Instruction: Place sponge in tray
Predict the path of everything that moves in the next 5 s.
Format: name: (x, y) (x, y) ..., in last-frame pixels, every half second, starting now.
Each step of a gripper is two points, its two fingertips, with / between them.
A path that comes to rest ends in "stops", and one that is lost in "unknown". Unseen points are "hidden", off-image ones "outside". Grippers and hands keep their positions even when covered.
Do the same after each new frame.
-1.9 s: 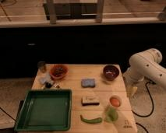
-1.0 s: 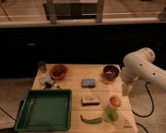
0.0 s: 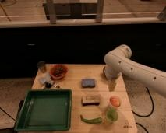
robot's right gripper: (111, 91)/(106, 74) (109, 88)/(103, 72) (107, 86)/(101, 70) (105, 85)/(99, 70) (104, 85)/(98, 70) (102, 85)/(96, 70) (102, 85)/(96, 71) (101, 85)/(95, 72) (100, 86)/(94, 72) (99, 87)/(93, 74) (98, 87)/(93, 74)

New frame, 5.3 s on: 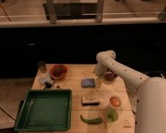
robot's right gripper: (98, 88)/(93, 75) (97, 89)/(93, 76) (97, 89)/(93, 76) (97, 89)/(93, 77) (96, 90)/(93, 77) (96, 90)/(93, 77) (96, 90)/(94, 77) (96, 89)/(94, 79) (97, 88)/(95, 78) (96, 86)/(95, 78) (96, 87)/(95, 80)

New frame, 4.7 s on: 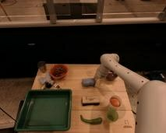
blue sponge: (89, 83) (89, 83) (89, 82) (89, 82) (87, 84) (85, 85) (83, 87) (81, 89) (80, 91) (78, 93) (74, 96)
robot's right gripper: (96, 88)/(95, 78) (96, 84)/(95, 81) (96, 83)/(96, 82) (95, 83)/(95, 82) (94, 83)/(93, 82) (92, 85)/(92, 84) (91, 87)/(90, 85) (89, 88)/(89, 86) (87, 91)/(86, 89) (85, 91)/(85, 90) (83, 95)/(82, 92)

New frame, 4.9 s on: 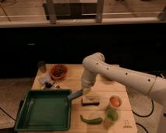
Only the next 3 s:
blue sponge: (75, 95) (69, 99) (62, 101) (55, 102) (53, 102) (52, 102) (51, 102)
robot's right gripper: (83, 95)/(82, 92) (77, 96)/(76, 95) (71, 98)/(70, 97) (64, 99)/(63, 98) (61, 99)/(61, 98) (60, 99)/(59, 98) (59, 99)/(58, 98)

